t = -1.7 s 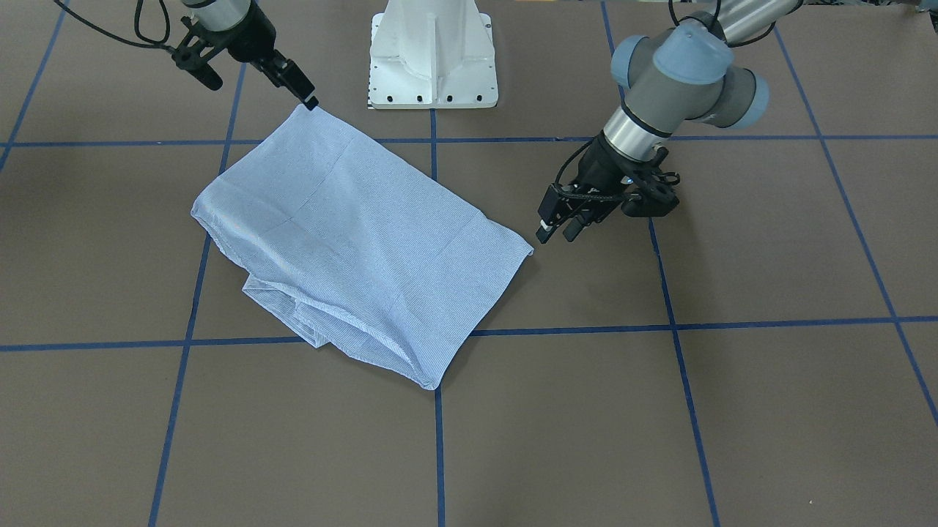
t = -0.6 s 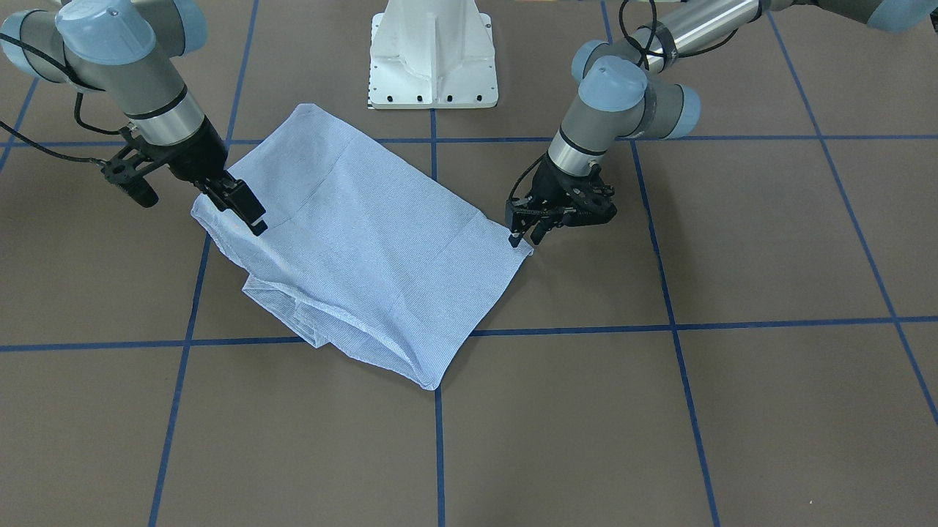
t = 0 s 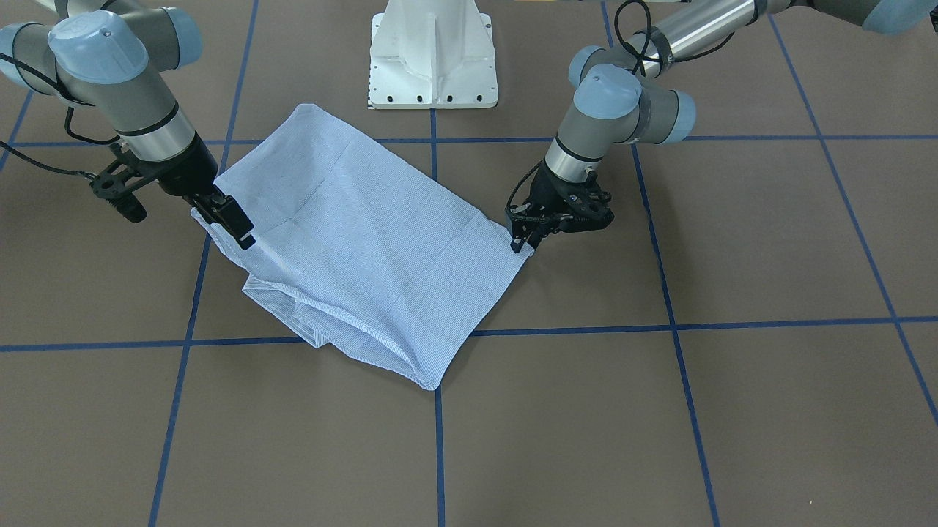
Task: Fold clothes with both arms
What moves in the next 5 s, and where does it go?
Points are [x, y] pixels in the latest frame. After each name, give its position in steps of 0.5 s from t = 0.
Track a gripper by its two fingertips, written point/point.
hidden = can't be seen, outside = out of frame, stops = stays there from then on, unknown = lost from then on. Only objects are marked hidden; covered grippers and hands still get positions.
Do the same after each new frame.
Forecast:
light blue striped shirt: [361, 246] [377, 256] [428, 290] [465, 317] stops
robot's left gripper: [527, 251]/[510, 253] [525, 264]/[525, 264] [609, 340]/[609, 340] [600, 431]/[599, 431] [634, 395]/[600, 390] [656, 326]/[621, 320] [656, 322]/[621, 316] stops
robot's right gripper: [250, 246]/[217, 222] [247, 248]/[215, 225] [247, 248]/[215, 224] [265, 242]/[232, 220] [339, 214]/[307, 196] [374, 188]/[349, 168] [385, 196]/[362, 174] [388, 207]/[366, 185] stops

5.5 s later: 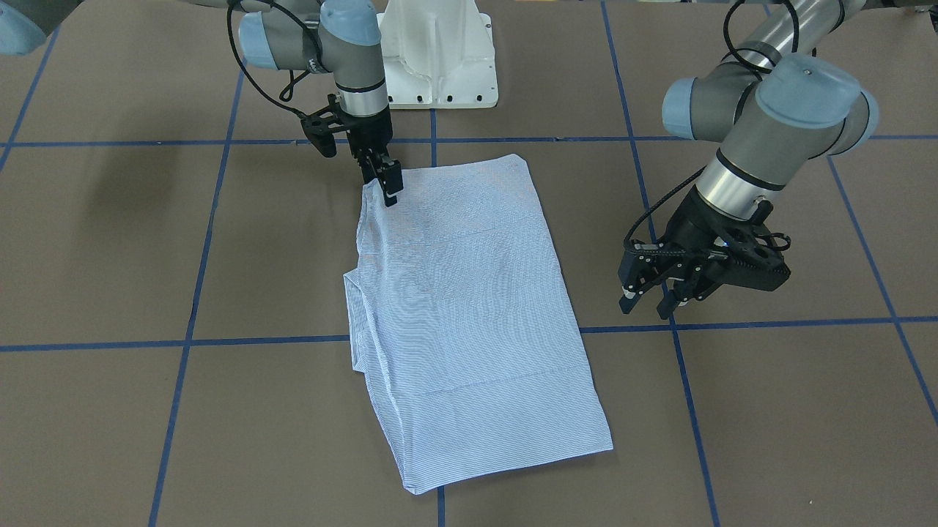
light blue striped shirt: [466, 322] [464, 317] [462, 311] [460, 305] [457, 296] [456, 293] [456, 293] [456, 293] [454, 283] [452, 269] [451, 259]
robot's left gripper: [657, 318]/[621, 313] [658, 318]/[622, 313] [644, 312]/[610, 309] [543, 245]/[517, 245] [515, 172]/[495, 174] [518, 151]/[501, 157] [520, 149]/[504, 155] [525, 149]/[509, 156] [517, 151]/[515, 152] [506, 126]/[506, 126] [515, 104]/[515, 104]
robot's right gripper: [391, 205]/[372, 185] [388, 202]/[385, 198] [387, 197]/[386, 196] [387, 171]/[386, 170] [388, 162]/[387, 161] [388, 161]/[387, 160] [388, 160]/[388, 159] [389, 159]/[388, 158] [389, 159]/[389, 158] [383, 149]/[383, 148] [369, 145]/[368, 144]

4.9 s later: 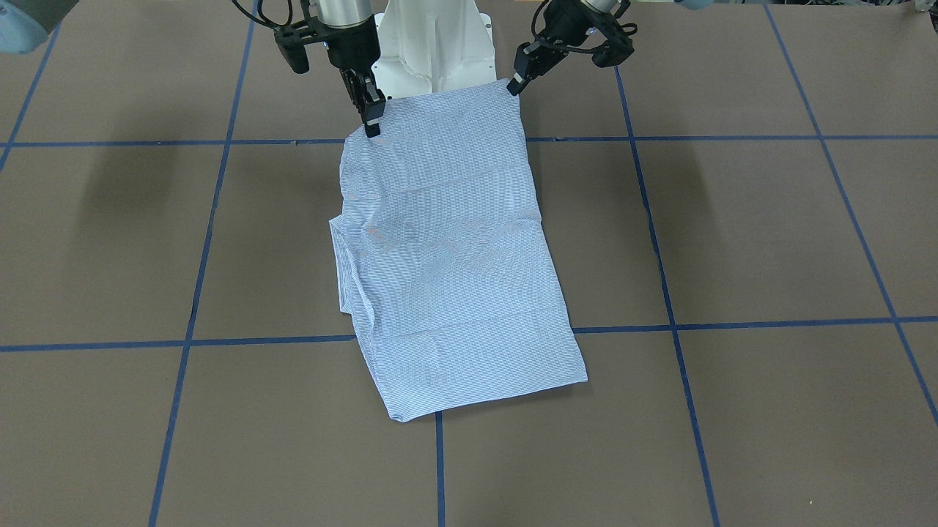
light blue striped shirt: [450, 256] [456, 280] [463, 303] [469, 325] [470, 330] [471, 334] stops
robot's left gripper: [513, 99]/[513, 99] [524, 178]/[524, 178] [560, 246]/[560, 246] [572, 313]/[572, 313] [586, 350]/[586, 350] [602, 383]/[590, 392] [609, 379]/[593, 388] [657, 311]/[636, 310] [775, 258]/[745, 248] [916, 227]/[851, 206] outside/[905, 167]
robot's right gripper: [370, 142]/[369, 141] [379, 204]/[378, 202] [405, 296]/[404, 294] [414, 345]/[413, 343] [418, 373]/[417, 371] [413, 425]/[393, 391] [384, 439]/[351, 394] [239, 441]/[200, 403] [41, 386]/outside outside outside

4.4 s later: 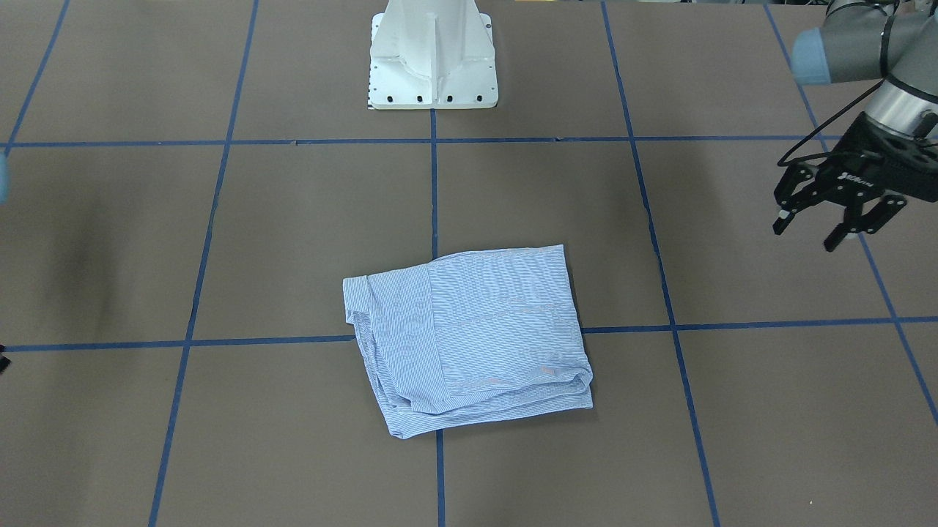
robot's left gripper: [889, 235]/[825, 214] outside/[901, 179] outside/[906, 154] outside/[910, 149] outside/[914, 153] outside/[922, 171] outside/[926, 171] outside/[927, 166] outside stops

